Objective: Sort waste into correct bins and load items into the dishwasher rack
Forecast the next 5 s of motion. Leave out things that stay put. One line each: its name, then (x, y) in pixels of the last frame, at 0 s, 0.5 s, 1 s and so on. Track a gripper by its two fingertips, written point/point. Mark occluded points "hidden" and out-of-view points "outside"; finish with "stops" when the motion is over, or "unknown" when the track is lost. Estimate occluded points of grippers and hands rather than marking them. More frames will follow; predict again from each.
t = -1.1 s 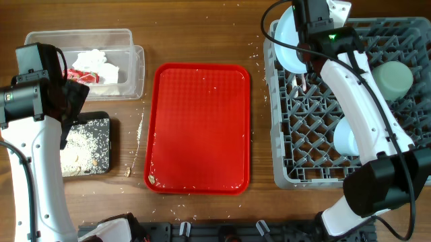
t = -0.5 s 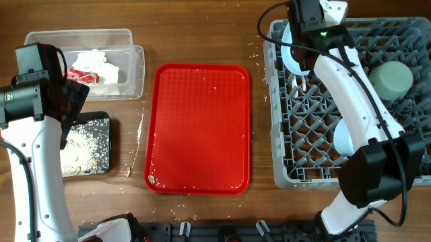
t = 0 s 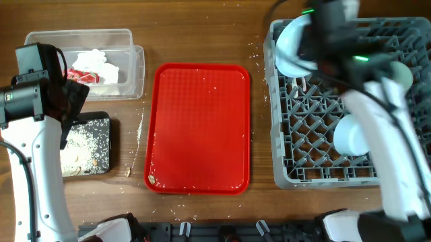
robot's left gripper: (57, 135)/(75, 98) (57, 135)/(75, 98) (57, 135)/(75, 98) (57, 135)/(75, 98) (57, 135)/(75, 98) (57, 135)/(75, 98) (57, 135)/(75, 98) (57, 135)/(75, 98) (70, 144)/(95, 111) (112, 134)/(144, 128) (113, 121)/(148, 124)
robot's right gripper: (316, 35)/(341, 40) (323, 40)/(323, 41) (346, 51)/(347, 52) (341, 147)/(370, 173) (351, 121)/(378, 146) (318, 118)/(343, 124) (308, 122)/(342, 122) stops

